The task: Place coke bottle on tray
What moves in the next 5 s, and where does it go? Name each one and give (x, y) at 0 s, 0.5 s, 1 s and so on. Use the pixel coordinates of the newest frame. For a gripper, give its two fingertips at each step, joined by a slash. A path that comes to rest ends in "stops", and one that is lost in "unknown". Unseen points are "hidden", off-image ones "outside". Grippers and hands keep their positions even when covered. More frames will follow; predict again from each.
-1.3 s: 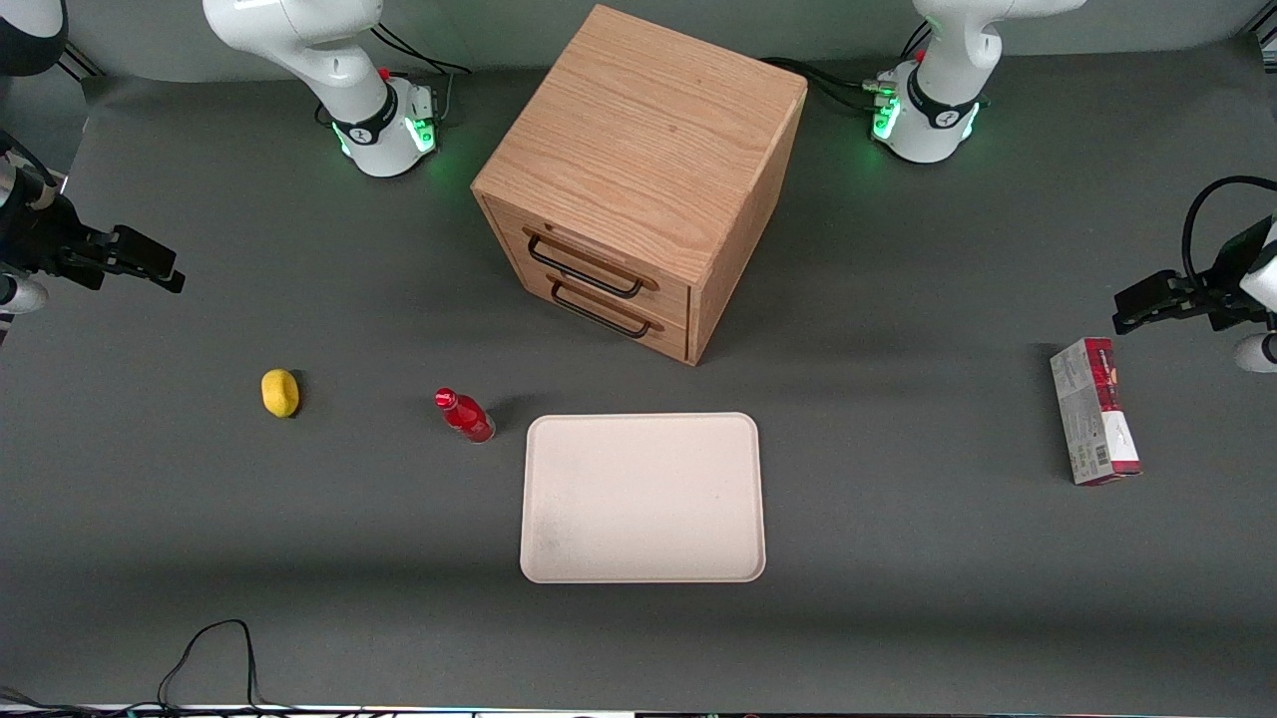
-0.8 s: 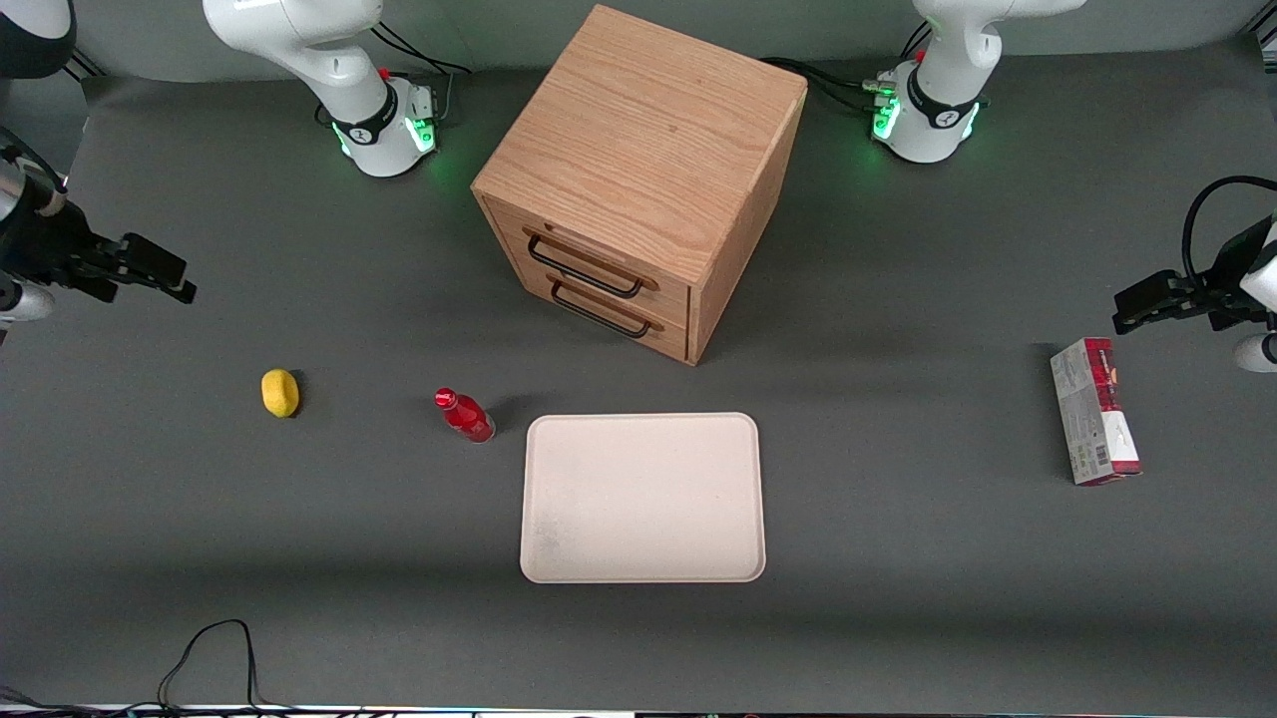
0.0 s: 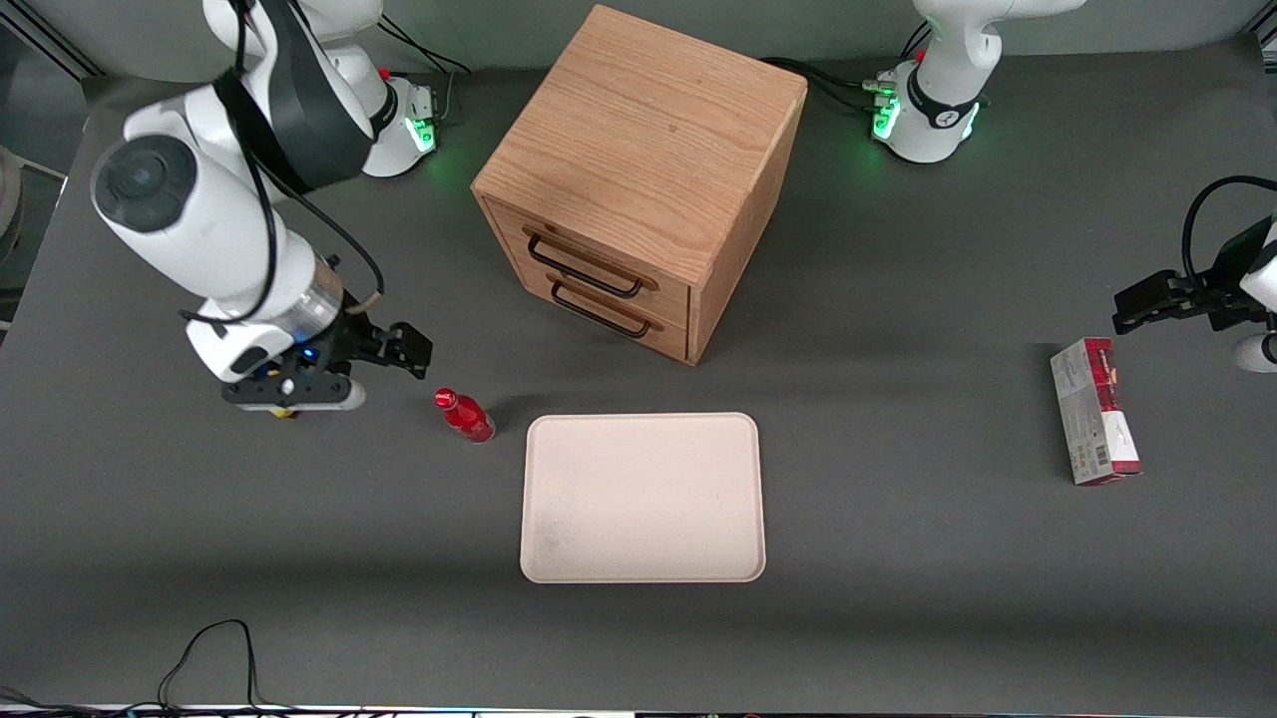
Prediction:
red coke bottle: (465, 415) (465, 415) (465, 415) (465, 415) (465, 415) (447, 414) (418, 412) (401, 421) (439, 468) (497, 512) (537, 538)
gripper: (350, 373)/(420, 372) (396, 414)/(459, 414) (420, 405)/(478, 403) (422, 407)/(479, 404) (434, 405)/(472, 403) (442, 407)/(463, 406) (421, 415)/(444, 414) (352, 392)/(378, 393) (405, 452)/(432, 452) (467, 497)/(493, 496) (515, 522)/(538, 523)

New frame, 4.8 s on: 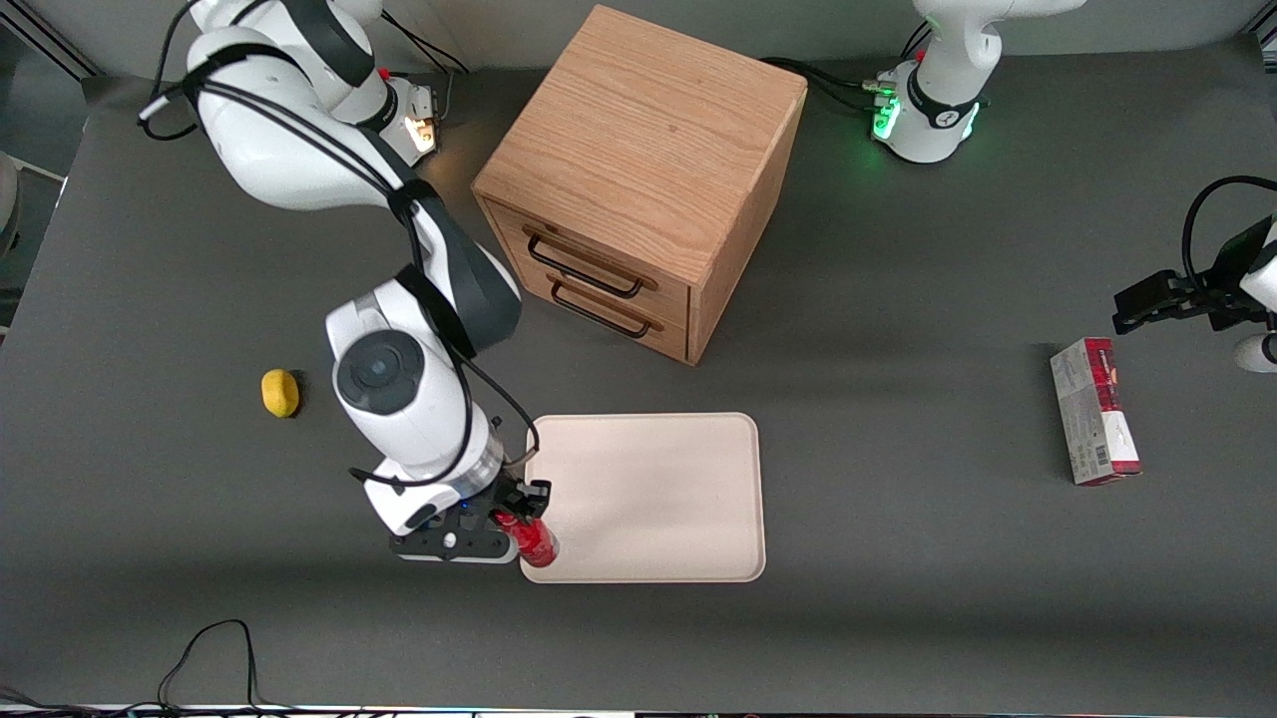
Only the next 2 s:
gripper: (503, 518)/(528, 519) (524, 532)/(547, 532) (521, 528)/(546, 528) (493, 530)/(555, 532) (408, 484)/(476, 487)

